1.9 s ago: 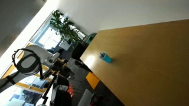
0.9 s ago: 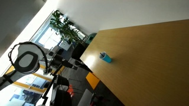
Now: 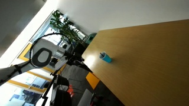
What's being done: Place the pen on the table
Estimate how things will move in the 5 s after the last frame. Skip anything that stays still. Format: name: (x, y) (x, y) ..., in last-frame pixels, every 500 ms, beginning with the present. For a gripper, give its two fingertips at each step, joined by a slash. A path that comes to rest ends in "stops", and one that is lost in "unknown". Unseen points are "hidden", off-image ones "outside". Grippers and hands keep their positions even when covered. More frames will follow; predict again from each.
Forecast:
gripper: (84, 60)/(78, 65) (87, 59)/(81, 64) (89, 58)/(83, 63) (90, 58)/(84, 63) (92, 53)/(86, 59) (96, 51)/(91, 57) (99, 51)/(94, 57) (100, 51)/(95, 56) (100, 50)/(97, 55) (101, 51)/(98, 54) (101, 51)/(98, 54)

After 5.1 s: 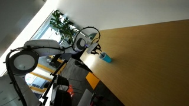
dark pen: (105, 57) (105, 57) (105, 57) (102, 54) (98, 52) (95, 48) (96, 43) (101, 43) (109, 50) (115, 57) (120, 60)
gripper: (101, 51)/(99, 54) (101, 51)/(99, 54) (101, 52)/(100, 53) (98, 53)/(98, 54) (93, 49)/(93, 50) (90, 44)/(90, 45) (89, 38)/(88, 39) (95, 38)/(94, 39) (103, 44)/(102, 44) (110, 50)/(109, 50) (115, 53)/(114, 53)

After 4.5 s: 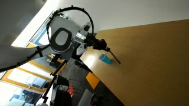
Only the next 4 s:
dark pen: (115, 57) (120, 59) (125, 62) (129, 65) (133, 68) (142, 67) (148, 67) stops
gripper: (109, 50)/(109, 50) (115, 53)/(114, 53) (121, 53)/(120, 53) (128, 57)/(127, 57) (132, 60)/(131, 60) (135, 61)/(131, 60) (137, 55)/(125, 55) (134, 50)/(122, 50) (134, 51)/(122, 51)

